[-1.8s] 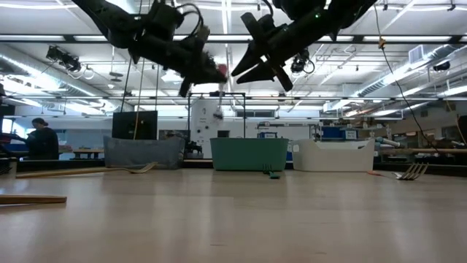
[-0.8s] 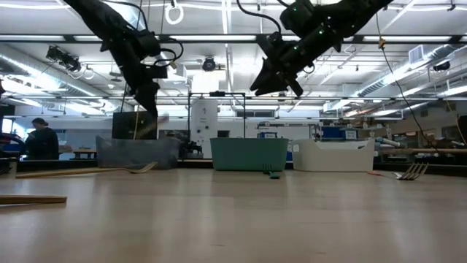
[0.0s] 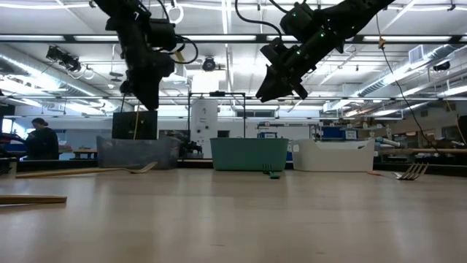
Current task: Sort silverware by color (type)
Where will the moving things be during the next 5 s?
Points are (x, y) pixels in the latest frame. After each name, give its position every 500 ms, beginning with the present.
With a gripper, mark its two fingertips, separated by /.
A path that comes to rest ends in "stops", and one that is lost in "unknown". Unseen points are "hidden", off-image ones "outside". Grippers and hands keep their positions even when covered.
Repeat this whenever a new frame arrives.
gold fork: (88, 171) (88, 171) (88, 171) (141, 117) (194, 64) (231, 38) (243, 52) (252, 66) (254, 110) (237, 150) (237, 150)
robot's left gripper: (152, 111)/(156, 108) (122, 147)/(128, 145) (111, 170)/(117, 169) (110, 177)/(112, 177) (204, 85)/(205, 84) (234, 29)/(234, 29) (244, 39)/(245, 38) (240, 35)/(244, 29) (235, 34)/(239, 29) (227, 48)/(231, 43) (208, 65)/(212, 62)
robot's right gripper: (257, 96)/(261, 100) (257, 97)/(261, 101) (258, 98)/(262, 102) (258, 98)/(263, 102) (253, 89)/(255, 95) (232, 41)/(234, 48) (233, 45)/(234, 48) (245, 67)/(245, 67) (246, 110)/(247, 110) (244, 127)/(247, 128) (253, 99)/(259, 104)

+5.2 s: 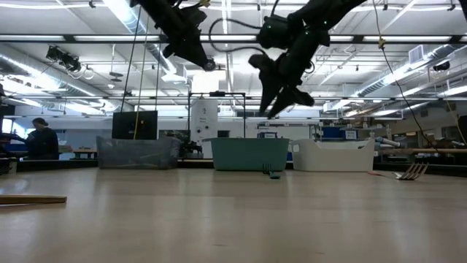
dark green fork: (271, 172) (271, 172) (271, 172) (280, 158) (293, 103) (321, 132) hidden hidden hidden hidden hidden
robot's left gripper: (204, 65)/(207, 62) (201, 66)/(204, 64) (199, 68)/(202, 65) (198, 68)/(201, 66) (198, 69)/(201, 66) (200, 67)/(203, 65) (181, 78)/(185, 75) (134, 90)/(140, 86) (17, 91)/(8, 81) outside outside
robot's right gripper: (260, 111)/(268, 116) (267, 155)/(278, 159) (268, 179)/(278, 181) (272, 172)/(273, 172) (291, 93)/(292, 93) (321, 133)/(321, 132) (329, 136)/(330, 135) (325, 108)/(327, 107) (327, 105)/(329, 105) (332, 109)/(334, 109) (330, 109)/(332, 109)

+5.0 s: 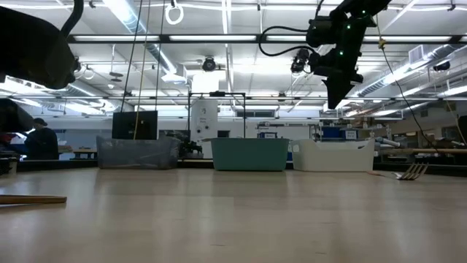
gold fork: (15, 199) (17, 198) (77, 170) (151, 136) (223, 96) (239, 113) hidden hidden hidden hidden hidden
robot's left gripper: outside outside (1, 134)/outside (149, 117)/(149, 117) (243, 83)/(244, 83) (248, 104)/(248, 104) (246, 130)/(248, 129) (231, 102)/(233, 101) (210, 92)/(212, 90) stops
robot's right gripper: (330, 109)/(332, 109) (330, 108)/(332, 108) (327, 108)/(329, 107) (315, 103)/(317, 103) (318, 105)/(320, 104) (319, 105)/(322, 105) (319, 105)/(322, 105) (337, 109)/(341, 110) (393, 142)/(399, 142) (390, 168)/(397, 168) (392, 182)/(399, 182)

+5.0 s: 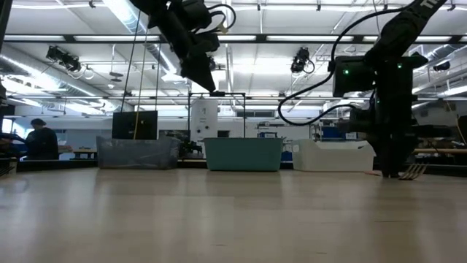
red-handled fork: (398, 175) (372, 152) (284, 69) (266, 56) (260, 56) (258, 58) (207, 75) (144, 117) hidden hidden hidden
robot's left gripper: (212, 91)/(214, 89) (217, 87)/(219, 86) (243, 55)/(247, 50) (252, 37)/(255, 30) (253, 40)/(256, 33) (260, 44)/(260, 43) (216, 63)/(216, 63) (167, 108)/(167, 108) (153, 117)/(155, 117) (122, 95)/(127, 92) (45, 73)/(53, 68)
robot's right gripper: (392, 182)/(399, 182) (363, 157)/(363, 157) (277, 48)/(277, 48) (263, 58)/(263, 58) (259, 54)/(259, 54) (259, 58)/(259, 58) (258, 52)/(261, 57) (259, 56)/(262, 60) (261, 62)/(265, 66) (268, 77)/(272, 80) (273, 84)/(276, 87)

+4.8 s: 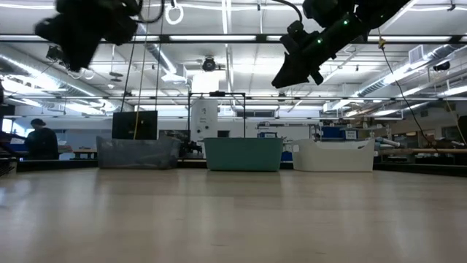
dark green fork: hidden hidden hidden hidden hidden hidden hidden hidden (208, 73) (222, 65) (230, 62)
robot's left gripper: (77, 72)/(85, 68) outside outside outside outside outside outside (116, 116)/(116, 116) (222, 56)/(222, 56) (232, 53)/(232, 53) (231, 56)/(232, 56)
robot's right gripper: (273, 84)/(276, 87) (273, 84)/(276, 87) (281, 95)/(284, 97) (281, 95)/(284, 97) (281, 95)/(284, 97) (282, 96)/(285, 98) (284, 98)/(287, 100) (268, 68)/(270, 75) (252, 49)/(254, 54) (239, 42)/(241, 47) (223, 43)/(225, 47)

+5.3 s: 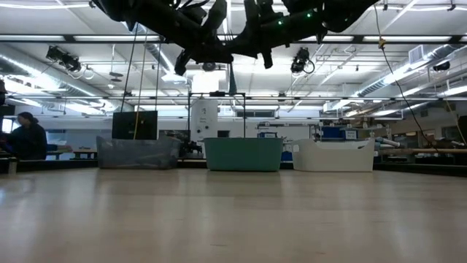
dark green fork: (231, 64) (304, 105) hidden hidden hidden hidden hidden hidden hidden hidden hidden
robot's left gripper: (231, 59)/(232, 58) (227, 53)/(231, 48) (220, 53)/(224, 49) (193, 25)/(196, 20) (145, 13)/(147, 8) (125, 52)/(126, 47) (127, 90)/(129, 86) (128, 98)/(129, 95) (129, 95)/(130, 92) (129, 93)/(130, 90) (127, 81)/(128, 78)
robot's right gripper: (226, 52)/(227, 52) (286, 97)/(286, 97) (317, 138)/(318, 137) (306, 118)/(308, 119) (297, 56)/(299, 60) (307, 62)/(308, 67) (318, 73)/(317, 79) (328, 94)/(327, 100) (330, 103)/(329, 109) (333, 85)/(332, 91) (364, 18)/(359, 25)

